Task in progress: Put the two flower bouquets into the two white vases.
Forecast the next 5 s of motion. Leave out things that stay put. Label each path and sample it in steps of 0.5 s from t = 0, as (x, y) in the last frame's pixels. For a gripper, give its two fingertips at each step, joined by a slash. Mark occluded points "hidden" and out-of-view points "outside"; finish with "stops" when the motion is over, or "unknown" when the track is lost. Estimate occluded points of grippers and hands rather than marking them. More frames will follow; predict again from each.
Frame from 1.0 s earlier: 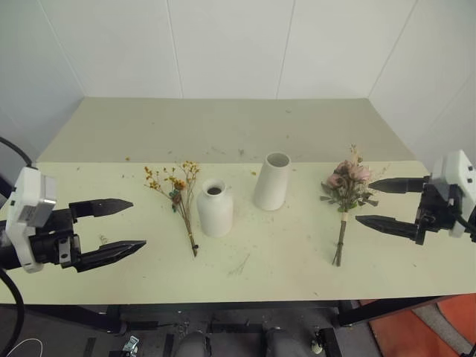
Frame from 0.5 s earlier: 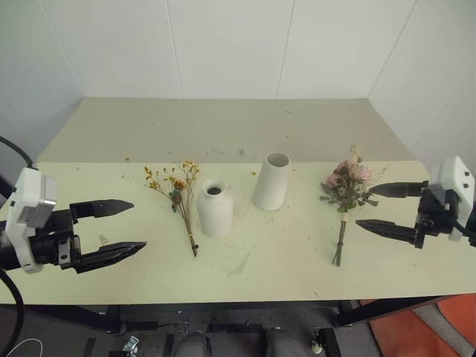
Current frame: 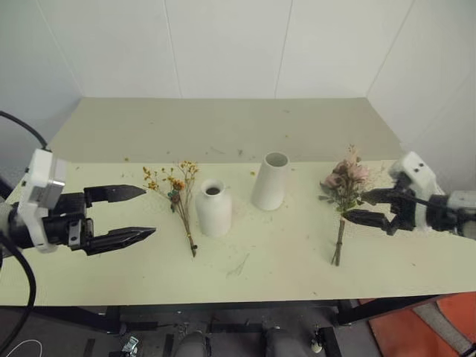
pink rose bouquet: (347, 195) (347, 195) (343, 193) (343, 159) (338, 39) (303, 44) (294, 70) (286, 92) (277, 101) stops
left gripper: (147, 192)/(156, 229) (159, 187)/(167, 224) (159, 187)/(167, 224) (159, 181)/(166, 219) (160, 178)/(166, 215) (160, 179)/(166, 216) (158, 181)/(165, 218) (154, 184)/(163, 219) (143, 208)/(166, 224) (173, 203)/(188, 213) (179, 214)/(194, 223)
right gripper: (360, 196)/(341, 215) (341, 208)/(324, 218) (336, 210)/(329, 215) (339, 181)/(335, 185) (316, 79)/(313, 83) (284, 88)/(281, 92) (283, 114)/(276, 120) (293, 132)/(272, 144) (310, 141)/(290, 167) (303, 150)/(291, 183) (304, 153)/(292, 187)

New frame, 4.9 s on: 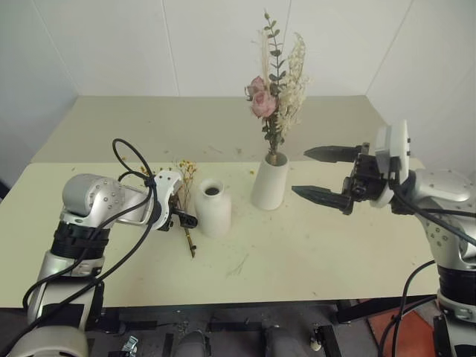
yellow dried flower bouquet: (176, 201) (172, 200) (190, 141) (209, 82) (230, 64) (225, 80) (228, 100) (228, 136) (229, 164) stops
left gripper: (179, 213)/(197, 223) (178, 217)/(183, 222) (196, 170)/(200, 174) (214, 123)/(218, 127) (231, 112)/(235, 116) (222, 132)/(226, 135) (222, 150)/(226, 152) (189, 169)/(201, 181) (156, 190)/(174, 213) (143, 190)/(160, 218) (132, 190)/(149, 222)
right gripper: (303, 153)/(292, 187) (304, 152)/(292, 187) (307, 160)/(295, 194) (309, 168)/(298, 201) (316, 177)/(306, 210) (318, 176)/(308, 209) (318, 177)/(308, 210) (320, 178)/(309, 210) (321, 179)/(310, 211) (329, 183)/(318, 214) (336, 187)/(324, 216)

